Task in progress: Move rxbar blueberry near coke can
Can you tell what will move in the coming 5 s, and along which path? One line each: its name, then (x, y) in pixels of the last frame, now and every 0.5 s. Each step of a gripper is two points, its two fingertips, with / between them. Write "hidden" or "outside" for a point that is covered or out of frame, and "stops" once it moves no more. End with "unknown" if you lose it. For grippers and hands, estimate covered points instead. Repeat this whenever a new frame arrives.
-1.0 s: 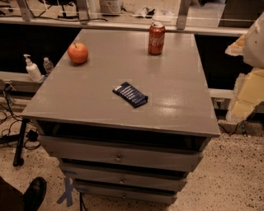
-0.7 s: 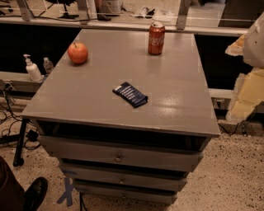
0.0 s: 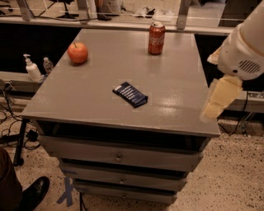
blue RXBAR snack bar: (130, 95) (130, 95) (130, 95) (130, 95) (130, 95) (130, 95) (130, 95) (130, 95) (130, 95) (132, 89) (134, 82)
robot gripper with yellow fingers: (205, 119)/(208, 60) (171, 110)/(188, 62) (145, 104)/(169, 62) (129, 102)/(156, 64) (128, 105)/(155, 68) (122, 108)/(149, 73) (116, 111)/(143, 77) (118, 111)/(142, 81) (120, 108)/(140, 84) (125, 98)/(140, 80) (129, 89)/(140, 76)

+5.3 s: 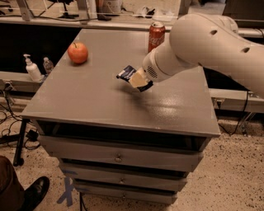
blue RXBAR snack bar: (135, 78) (144, 77) (153, 76) (157, 70) (162, 65) (164, 61) stops
robot gripper with yellow fingers: (132, 83)/(139, 74) (141, 82)/(148, 73) (150, 81)/(157, 71) (154, 75)/(161, 66) (159, 69)/(165, 60) (161, 65)/(168, 56) (161, 65)/(170, 54) (159, 66)/(171, 51) (161, 65)/(178, 48) (167, 62)/(187, 45) (172, 60)/(197, 42)

